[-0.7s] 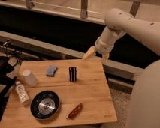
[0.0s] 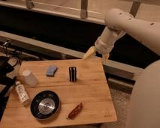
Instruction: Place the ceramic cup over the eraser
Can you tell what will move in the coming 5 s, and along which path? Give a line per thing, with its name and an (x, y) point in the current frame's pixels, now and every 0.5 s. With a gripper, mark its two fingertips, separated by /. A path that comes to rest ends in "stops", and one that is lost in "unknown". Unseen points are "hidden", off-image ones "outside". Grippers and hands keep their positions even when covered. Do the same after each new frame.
robot's right gripper: (85, 61)/(103, 63) (85, 61)/(103, 63) (85, 61)/(103, 63) (82, 60)/(100, 62) (77, 60)/(95, 62) (69, 62)/(87, 62) (63, 64)/(81, 63) (56, 65)/(74, 63) (51, 65)/(69, 63) (45, 65)/(63, 62) (36, 63)/(55, 60)

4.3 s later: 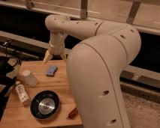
robot's right gripper: (47, 65)/(65, 62) (39, 63)/(57, 61) (33, 63)/(51, 60) (29, 64)/(48, 61) (28, 64)/(46, 61) (21, 66)/(39, 62) (20, 69)/(38, 67) (20, 71)/(38, 68) (19, 72)/(37, 69) (19, 72)/(37, 70) (20, 74)/(37, 72)

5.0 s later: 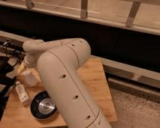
white cup: (30, 78) (28, 78) (26, 78) (24, 77) (22, 77) (20, 77) (18, 77) (16, 76) (14, 76) (12, 76) (10, 75)
robot's right gripper: (20, 74)/(37, 72) (19, 77)/(36, 75) (20, 78)/(36, 76) (22, 78)/(31, 77) (24, 77)/(27, 76) (20, 77)/(29, 76) (19, 77)/(27, 76) (19, 75)/(23, 74) (14, 74)/(22, 72) (9, 73)/(19, 71) (7, 72)/(10, 71)

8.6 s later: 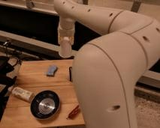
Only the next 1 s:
white cup: (66, 48) (68, 50) (68, 50)
robot's right gripper: (64, 44)/(65, 44) (69, 46)/(70, 46) (68, 46)/(69, 46)

